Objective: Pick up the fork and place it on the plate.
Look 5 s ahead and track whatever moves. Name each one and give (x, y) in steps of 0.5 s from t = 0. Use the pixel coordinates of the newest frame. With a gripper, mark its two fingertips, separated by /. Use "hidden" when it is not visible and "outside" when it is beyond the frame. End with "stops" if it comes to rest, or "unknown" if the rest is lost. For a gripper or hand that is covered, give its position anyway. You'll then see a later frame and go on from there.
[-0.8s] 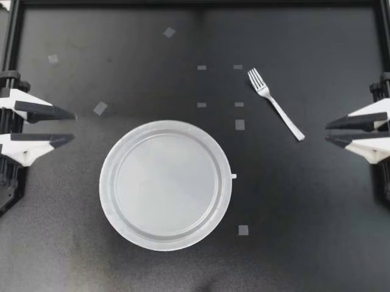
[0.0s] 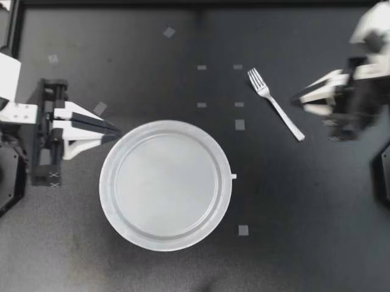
silver fork: (276, 104) (276, 104) (276, 104) (276, 104) (276, 104) (276, 104) (272, 100) (215, 69) (191, 92) (182, 104) (178, 113)
robot's left gripper: (118, 133)/(118, 133) (125, 156)/(125, 156) (120, 180)/(120, 180) (116, 190)/(116, 190) (114, 200)/(114, 200) (111, 205)/(111, 205) (110, 207)/(110, 207) (125, 155)/(125, 155) (155, 121)/(155, 164) (177, 121)/(178, 163) (173, 134)/(173, 155)
robot's right gripper: (294, 102)/(295, 101) (266, 108)/(275, 100) (273, 111)/(286, 100) (271, 110)/(287, 98) (266, 109)/(282, 98) (268, 111)/(282, 102) (271, 99)/(271, 99) (211, 69)/(211, 69) (183, 92)/(183, 92) (174, 117)/(174, 117) (174, 121)/(174, 121)

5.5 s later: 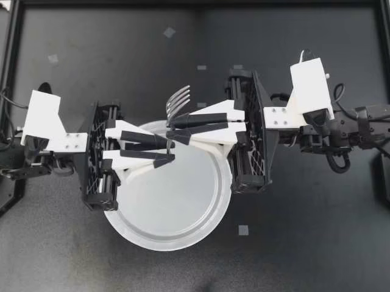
silver fork: (173, 123) (176, 130) (191, 145) (174, 163) (153, 191) (138, 208) (129, 213) (124, 213) (119, 217) stops
robot's left gripper: (170, 148)/(170, 155) (170, 154)/(170, 160) (161, 175)/(160, 181) (131, 191)/(131, 194) (113, 209)/(113, 213) (96, 231)/(96, 234) (88, 225)/(88, 228) (86, 225)/(86, 228) (85, 213)/(86, 246) (103, 215)/(97, 252) (89, 146)/(74, 196)
robot's right gripper: (172, 124)/(172, 124) (171, 136)/(171, 118) (188, 151)/(191, 100) (220, 151)/(227, 110) (236, 158)/(243, 120) (237, 158)/(244, 120) (235, 159)/(243, 122) (234, 159)/(242, 122) (234, 159)/(242, 122) (235, 157)/(241, 119) (257, 145)/(254, 117)

